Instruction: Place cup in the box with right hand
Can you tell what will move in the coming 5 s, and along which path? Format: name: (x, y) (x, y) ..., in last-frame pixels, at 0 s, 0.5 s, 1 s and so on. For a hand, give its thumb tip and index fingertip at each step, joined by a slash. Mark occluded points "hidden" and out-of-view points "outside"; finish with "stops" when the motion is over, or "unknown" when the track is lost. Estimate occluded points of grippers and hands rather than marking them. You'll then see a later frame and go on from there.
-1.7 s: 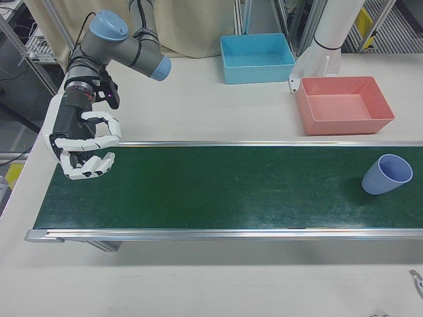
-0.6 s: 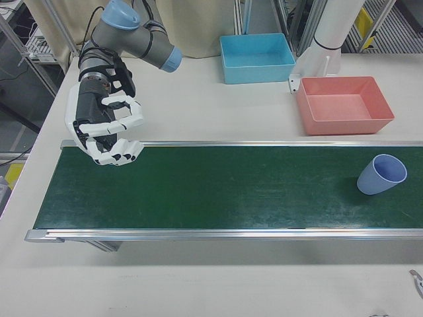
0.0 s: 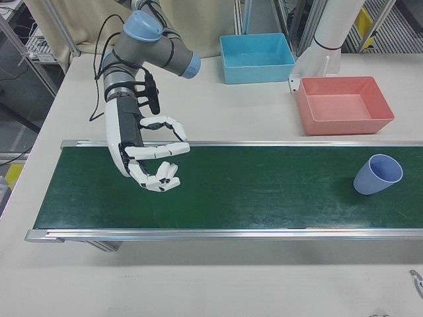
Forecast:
blue plastic cup: (377, 174) (375, 174) (373, 174) (371, 174) (369, 174) (366, 174) (364, 174) (362, 174) (360, 174) (357, 174) (355, 174)
five-fingered robot hand: (184, 139)/(190, 147) (244, 142)/(247, 165) (294, 142)/(296, 176) (326, 137)/(331, 175) (331, 139)/(339, 181) (335, 140)/(345, 187) (335, 141)/(346, 191) (335, 142)/(346, 195) (334, 144)/(346, 198) (335, 143)/(347, 193) (336, 141)/(348, 187)

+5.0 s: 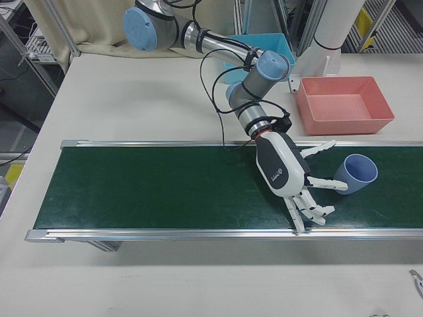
blue plastic cup: (355, 174) (353, 174) (350, 174) (348, 174) (345, 174) (343, 174) (341, 174) (338, 174) (336, 174) (334, 174) (332, 173)
five-fingered robot hand: (336, 141)/(348, 187) (333, 143)/(344, 191) (332, 144)/(342, 193) (332, 146)/(340, 195) (334, 147)/(343, 195) stops

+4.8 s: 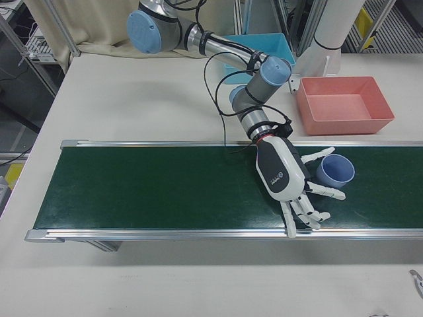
blue plastic cup: (333, 174) (332, 173) (330, 173) (331, 168) (336, 157) (344, 142) (359, 116) (374, 90) (365, 82) (357, 77) (353, 84)
five-fingered robot hand: (334, 149)/(345, 197) (333, 151)/(344, 195) (332, 154)/(342, 193) (333, 152)/(345, 185) (337, 145)/(352, 171) (344, 132)/(362, 151) (358, 106)/(379, 122) (372, 81)/(394, 94) (363, 75)/(383, 86) (355, 70)/(373, 80) (350, 76)/(368, 88)

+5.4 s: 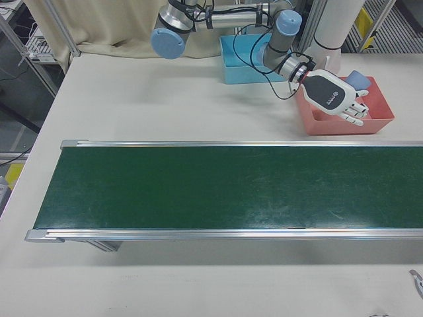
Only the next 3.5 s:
blue plastic cup: (354, 85) (354, 92) (355, 99) (357, 105) (360, 107) (357, 106) (354, 105) (352, 105)
five-fingered robot hand: (348, 77)/(368, 92) (348, 75)/(366, 92) (348, 72)/(363, 91) (349, 81)/(361, 94) (334, 103)/(343, 106) (276, 127)/(283, 131) (218, 151)/(223, 155) (187, 163)/(191, 168)

